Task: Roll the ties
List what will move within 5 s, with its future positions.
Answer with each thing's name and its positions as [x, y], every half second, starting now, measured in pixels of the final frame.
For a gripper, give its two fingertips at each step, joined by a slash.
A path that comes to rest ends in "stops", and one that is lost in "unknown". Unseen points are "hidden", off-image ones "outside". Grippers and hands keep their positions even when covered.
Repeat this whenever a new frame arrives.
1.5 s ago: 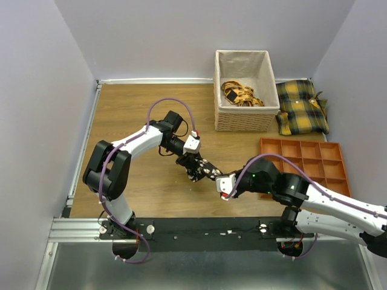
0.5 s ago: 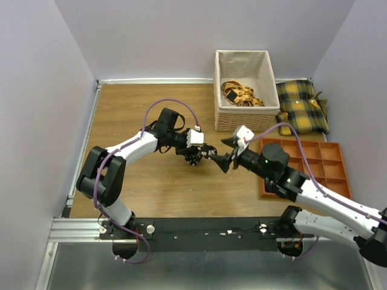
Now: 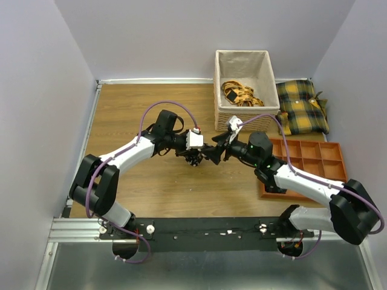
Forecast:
black floral tie: [195, 156] [195, 157] [194, 157] [195, 158] [195, 156] [196, 156] [203, 153] [214, 149] [233, 139] [230, 137] [227, 136]
robot's left gripper: [197, 147]/[197, 152] [197, 148]/[196, 154] [197, 148]/[196, 154] [198, 148]/[198, 154] [199, 147]/[199, 153] [198, 147]/[198, 156] [197, 135]/[199, 155] [193, 141]/[193, 162] [191, 133]/[195, 153] [199, 124]/[204, 143] [192, 121]/[200, 142]
robot's right gripper: [202, 151]/[211, 139] [197, 157]/[204, 144] [195, 161]/[199, 147] [195, 159]/[201, 146] [195, 154]/[196, 150] [196, 157]/[197, 155] [199, 156]/[200, 154] [212, 155]/[214, 154] [244, 143]/[246, 142] [225, 140]/[226, 138] [209, 141]/[209, 138]

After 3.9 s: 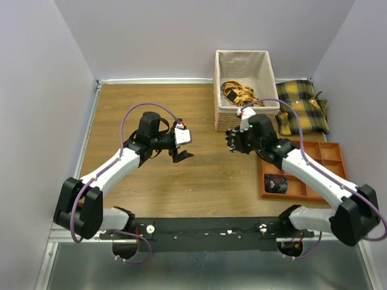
black floral tie: [233, 140] [231, 138] [228, 136] [225, 135] [222, 133] [220, 131] [217, 130] [214, 128] [211, 126] [208, 125] [206, 123]
robot's left gripper: [191, 134]/[194, 154] [198, 125]/[203, 145] [192, 123]/[198, 145] [198, 128]/[202, 146] [190, 124]/[200, 143] [183, 125]/[195, 144] [191, 132]/[200, 149] [202, 128]/[208, 148] [201, 125]/[207, 146] [197, 119]/[201, 140] [194, 115]/[199, 137]
robot's right gripper: [236, 143]/[238, 142] [232, 144]/[234, 142] [211, 138]/[211, 135] [207, 144]/[207, 141] [228, 125]/[229, 123] [268, 135]/[271, 135] [246, 131]/[248, 130] [218, 142]/[218, 140] [212, 136]/[212, 133] [205, 127]/[205, 124] [202, 129]/[202, 126]

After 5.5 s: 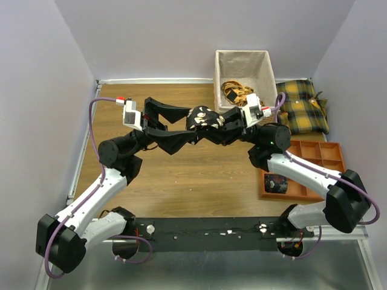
black floral tie: [204, 122] [203, 123] [202, 124] [201, 124] [200, 125] [199, 126] [198, 127] [197, 127] [196, 128] stops
robot's left gripper: [192, 108]/[195, 130] [192, 109]/[196, 130] [193, 116]/[195, 126] [193, 122]/[193, 125] [193, 123]/[193, 126] [189, 118]/[193, 139] [186, 117]/[187, 138] [187, 117]/[189, 133] [188, 121]/[189, 130] stops
robot's right gripper: [195, 130]/[195, 126] [191, 131]/[190, 127] [186, 134]/[186, 130] [185, 134]/[185, 131] [185, 135]/[184, 131] [188, 134]/[187, 131] [186, 136]/[185, 133] [180, 136]/[179, 133] [177, 137]/[176, 133] [176, 138]/[175, 135] [180, 151]/[177, 133]

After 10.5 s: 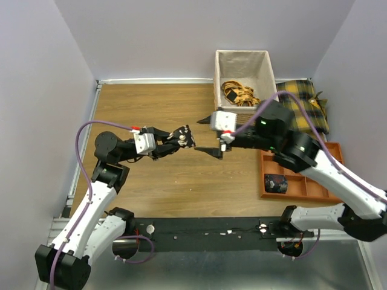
black floral tie: [182, 138] [184, 137] [186, 136] [187, 135] [189, 134] [191, 133] [193, 131] [195, 130] [196, 129] [198, 128] [200, 127]
robot's left gripper: [183, 136]/[185, 143] [183, 145]/[184, 152] [184, 145]/[184, 152] [184, 144]/[185, 151] [184, 138]/[185, 146] [183, 135]/[184, 142] [182, 132]/[183, 139] [182, 130]/[183, 142] [184, 129]/[185, 158] [175, 113]/[185, 138] [180, 118]/[187, 139]
robot's right gripper: [195, 148]/[197, 125] [189, 154]/[188, 130] [186, 160]/[184, 134] [179, 158]/[177, 138] [176, 155]/[176, 141] [174, 158]/[172, 138] [170, 150]/[170, 140] [171, 151]/[170, 141] [176, 148]/[176, 140] [187, 140]/[188, 133] [225, 120]/[230, 116]

